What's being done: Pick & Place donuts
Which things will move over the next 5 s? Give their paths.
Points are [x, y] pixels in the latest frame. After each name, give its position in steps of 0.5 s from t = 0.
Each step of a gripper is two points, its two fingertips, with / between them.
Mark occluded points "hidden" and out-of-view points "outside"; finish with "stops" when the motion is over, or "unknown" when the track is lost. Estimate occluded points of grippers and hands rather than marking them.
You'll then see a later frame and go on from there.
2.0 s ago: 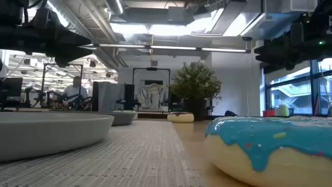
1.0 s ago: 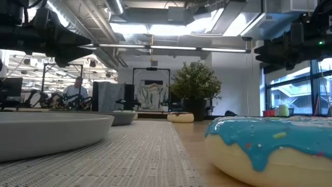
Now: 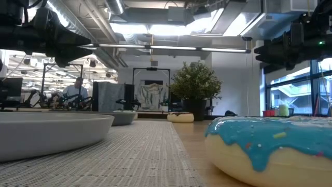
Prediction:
mint-frosted donut: [125, 115] [125, 115] [125, 115] [125, 115] [125, 115] [125, 115] [125, 115] [125, 115] [125, 115] [125, 114] [125, 105]
robot's left gripper: [92, 52]/[91, 43] [92, 52]/[91, 43] [92, 52]/[91, 43] [93, 50]/[92, 40] [93, 47]/[92, 36] [101, 43]/[107, 35] [122, 74]/[130, 72] [113, 110]/[122, 110] [114, 116]/[122, 117] [116, 115]/[121, 116] [123, 105]/[126, 105]
robot's right gripper: [254, 52]/[256, 58] [255, 49]/[256, 59] [256, 50]/[259, 62] [257, 52]/[262, 65] [259, 56]/[267, 69] [264, 59]/[273, 71] stops

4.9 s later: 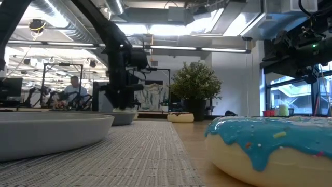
mint-frosted donut: [125, 112] [119, 85] [103, 88] [99, 105] [102, 105] [103, 105] [102, 106] [100, 110] stops
robot's left gripper: [119, 112]/[122, 112] [113, 77]/[115, 77] [99, 90]/[101, 90] [97, 104]/[99, 104] [97, 104]/[100, 104] [97, 103]/[100, 104] [96, 105]/[99, 105] [94, 109]/[97, 110] [92, 109]/[99, 110] [91, 90]/[98, 93] [116, 80]/[125, 80]

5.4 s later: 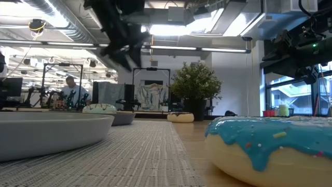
chocolate-frosted donut: [181, 117] [181, 117] [181, 117] [181, 117] [181, 117] [181, 117] [181, 117] [181, 115] [179, 104] [166, 90] [133, 76]
robot's left gripper: [133, 71]/[142, 69] [160, 44]/[169, 36] [171, 67]/[180, 61] [169, 94]/[179, 91] [167, 106]/[177, 105] [167, 117]/[178, 115] [169, 117]/[177, 115] [171, 116]/[175, 115] [173, 101]/[177, 99] [169, 95]/[173, 93] [125, 72]/[128, 69]

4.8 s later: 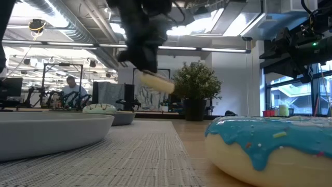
chocolate-frosted donut: [158, 82] [104, 74] [86, 89] [86, 105] [86, 109] [85, 108] [84, 111] [83, 115] stops
robot's left gripper: [149, 77]/[153, 75] [97, 60]/[101, 58] [79, 85]/[82, 84] [81, 103]/[83, 102] [80, 104]/[83, 103] [77, 105]/[86, 102] [73, 103]/[83, 100] [106, 74]/[115, 69] [139, 46]/[145, 37] [161, 17]/[164, 3] outside
robot's right gripper: [260, 58]/[269, 69] [260, 58]/[268, 69] [260, 58]/[268, 69] [260, 58]/[268, 69] [260, 58]/[268, 69] [260, 58]/[268, 69] [260, 58]/[268, 69] [260, 57]/[267, 69] [255, 42]/[256, 57] stops

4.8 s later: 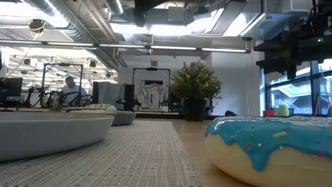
small brown donut with sprinkles: hidden hidden hidden hidden hidden hidden hidden hidden [259, 90] [208, 45] [196, 44]
robot's left gripper: outside outside outside [169, 22]/[171, 10] [165, 32]/[166, 21] [163, 35]/[164, 24] [163, 36]/[165, 25] [163, 37]/[165, 26] [165, 35]/[168, 23] [184, 29]/[188, 16] [178, 42]/[183, 31]
robot's right gripper: [254, 50]/[256, 63] [257, 17]/[256, 31] [255, 58]/[268, 61] [263, 95]/[275, 94] [266, 110]/[273, 108] [266, 118]/[272, 117] [271, 126]/[275, 125] [269, 119]/[270, 119] [258, 92]/[258, 92] [208, 49]/[209, 49] [195, 48]/[195, 49]

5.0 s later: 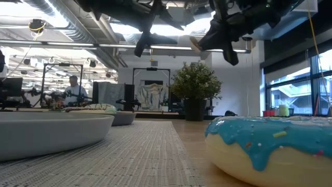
small brown donut with sprinkles: [196, 44] [186, 43] [176, 41] [177, 40] [162, 33] [95, 35] [46, 52] [30, 87] [28, 105] [23, 110] [12, 119]
robot's left gripper: [178, 42]/[183, 31] [177, 44]/[182, 34] [177, 44]/[181, 36] [178, 42]/[179, 39] [173, 34]/[174, 31] [78, 40]/[79, 35] [24, 54]/[24, 49] [34, 92]/[34, 88] [31, 106]/[31, 102] [21, 115]/[23, 106] outside
robot's right gripper: [195, 48]/[195, 49] [182, 42]/[183, 43] [178, 43]/[179, 44] [178, 41]/[179, 43] [193, 25]/[196, 38] [203, 23]/[206, 37] [202, 26]/[205, 39] stops

